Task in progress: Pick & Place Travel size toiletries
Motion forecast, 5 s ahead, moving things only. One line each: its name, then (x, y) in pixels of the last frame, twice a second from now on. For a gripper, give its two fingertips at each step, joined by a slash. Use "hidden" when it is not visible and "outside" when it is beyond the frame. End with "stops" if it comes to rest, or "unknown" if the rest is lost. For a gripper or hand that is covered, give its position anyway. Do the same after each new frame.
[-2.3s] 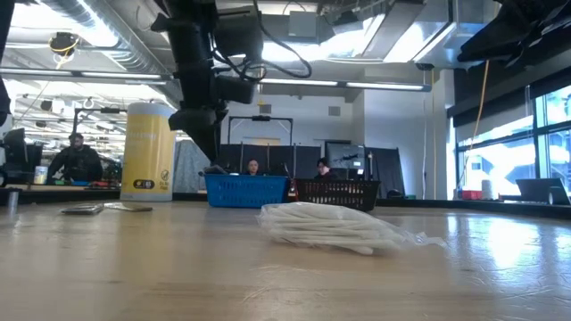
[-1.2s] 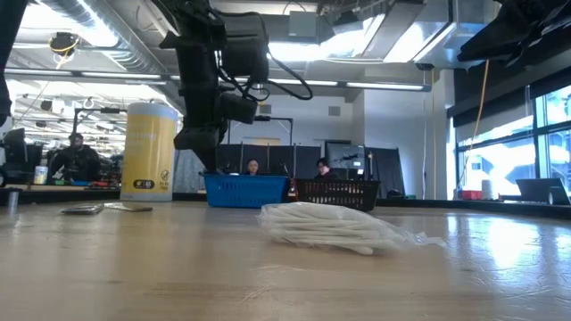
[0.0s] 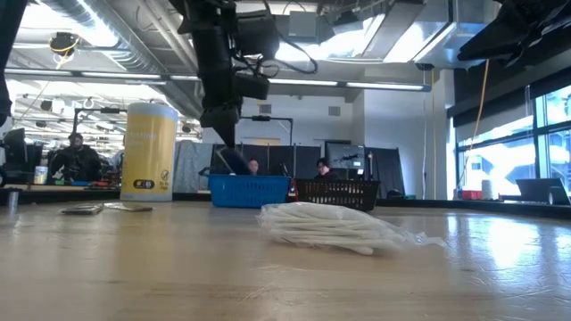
silver toiletry packet: (241, 169) (260, 154) (248, 166) (251, 171) hidden hidden hidden hidden hidden hidden hidden
robot's left gripper: (231, 147)/(231, 147) (240, 127)/(240, 127) (235, 143)/(235, 143) (236, 152)/(236, 152) (222, 147)/(224, 147) (179, 148)/(176, 147) (172, 165)/(162, 165) (165, 166)/(158, 167) (161, 175)/(155, 175) (142, 193)/(135, 194) (151, 199)/(145, 200)

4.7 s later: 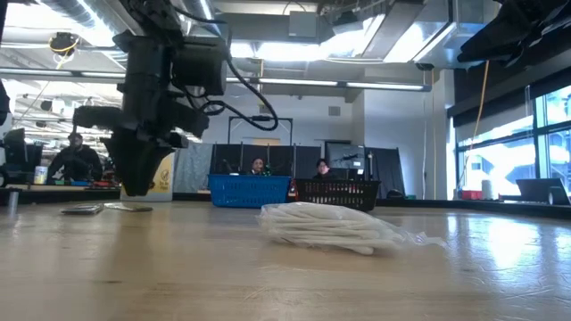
flat toiletry packet: (128, 207) (128, 207) (131, 207) (143, 207) (152, 208) (152, 208) (167, 196) (182, 184) (198, 174) (217, 171) (228, 173)
robot's left gripper: (140, 194)/(132, 194) (148, 206)/(141, 208) (163, 200)/(158, 202) (169, 200)/(166, 202) (163, 214)/(161, 216) (158, 213)/(158, 213) (156, 187)/(156, 187) (188, 157)/(188, 157) (219, 151)/(219, 151) (253, 145)/(253, 145) (263, 144)/(263, 144)

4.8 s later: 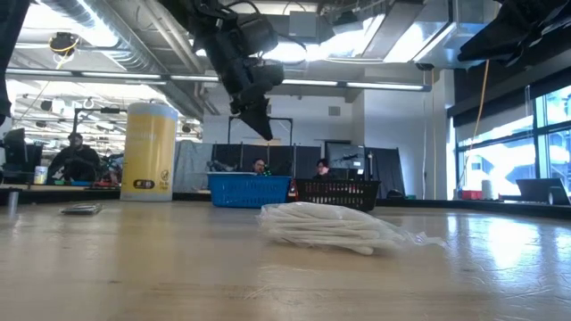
robot's left gripper: (270, 139)/(270, 139) (248, 133)/(248, 133) (204, 122)/(203, 122) (157, 144)/(154, 145) (164, 171)/(163, 172) (180, 191)/(178, 193) (205, 190)/(204, 191) (178, 176)/(176, 177) (155, 139)/(152, 136) (109, 121)/(95, 118) (104, 171)/(90, 172)

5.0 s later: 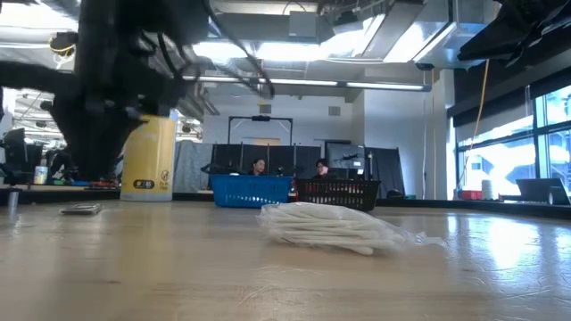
flat toiletry packet: (82, 210) (82, 210) (82, 210) (90, 210) (98, 210) (105, 210) (105, 210) (100, 210) (96, 210) (94, 210) (106, 208)
robot's left gripper: (104, 171)/(90, 172) (107, 194)/(95, 197) (95, 201)/(86, 201) (86, 208)/(70, 210) (109, 209)/(94, 211) (134, 195)/(113, 198) (142, 196)/(120, 200) (121, 217)/(98, 222) (108, 212)/(86, 216) (102, 210)/(88, 213) (99, 207)/(99, 207)

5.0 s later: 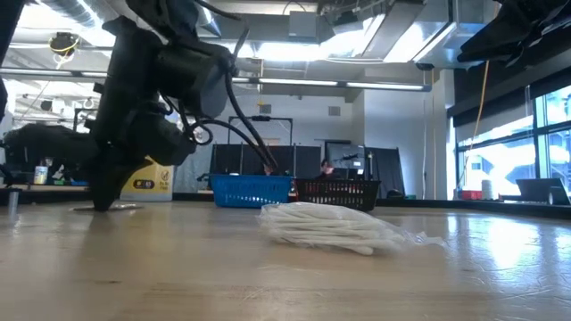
flat toiletry packet: (106, 208) (111, 203) (158, 185) (163, 193) (168, 202) (170, 208) stops
robot's left gripper: (99, 207)/(99, 207) (107, 200)/(107, 200) (177, 165)/(177, 165) (203, 162)/(203, 162) (204, 163)/(203, 163) (203, 170)/(190, 170) (198, 188)/(181, 191) (202, 190)/(183, 193) (203, 200)/(179, 205) (195, 212)/(170, 215) (191, 213)/(173, 215)

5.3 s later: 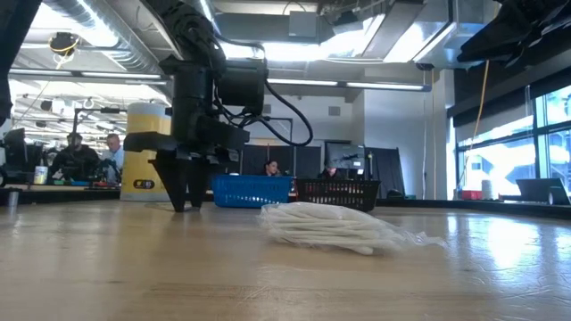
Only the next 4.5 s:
robot's left gripper: (190, 213)/(175, 215) (190, 213)/(176, 215) (190, 213)/(176, 215) (191, 211)/(177, 213) (204, 190)/(193, 193) (188, 189)/(180, 192) (177, 190)/(182, 195) (175, 185)/(191, 195) (179, 188)/(207, 197) (165, 210)/(195, 217)

